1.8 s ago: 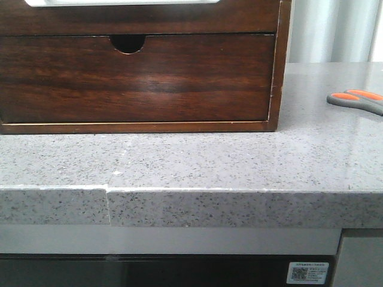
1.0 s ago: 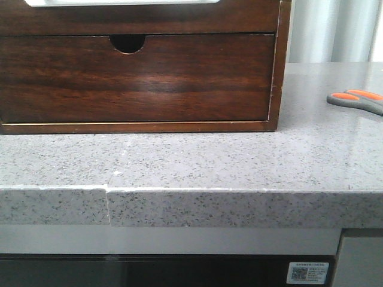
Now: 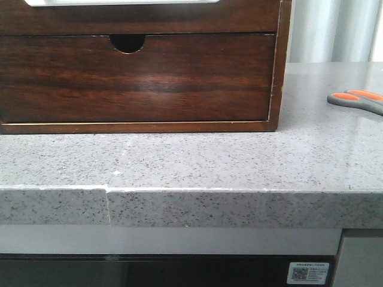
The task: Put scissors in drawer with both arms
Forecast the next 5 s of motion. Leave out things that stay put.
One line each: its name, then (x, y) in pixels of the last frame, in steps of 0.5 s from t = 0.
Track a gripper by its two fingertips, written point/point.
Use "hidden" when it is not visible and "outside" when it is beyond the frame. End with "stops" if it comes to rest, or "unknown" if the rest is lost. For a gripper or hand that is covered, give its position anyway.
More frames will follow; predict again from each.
wooden drawer with white handle: (132, 13) (132, 13) (132, 13) (132, 13) (132, 13) (132, 13) (137, 15) (144, 17) (151, 18) (153, 22) (153, 22)
left gripper: outside outside outside outside outside (91, 6)/(90, 0) (77, 6)/(76, 0) (57, 5)/(57, 0) (39, 4)/(41, 0) outside outside

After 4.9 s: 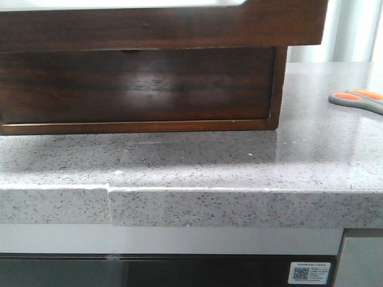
right gripper: outside outside (367, 103)/(382, 97) (366, 109)/(382, 102) (369, 115)/(382, 107) (378, 115)/(382, 109) outside outside outside outside outside

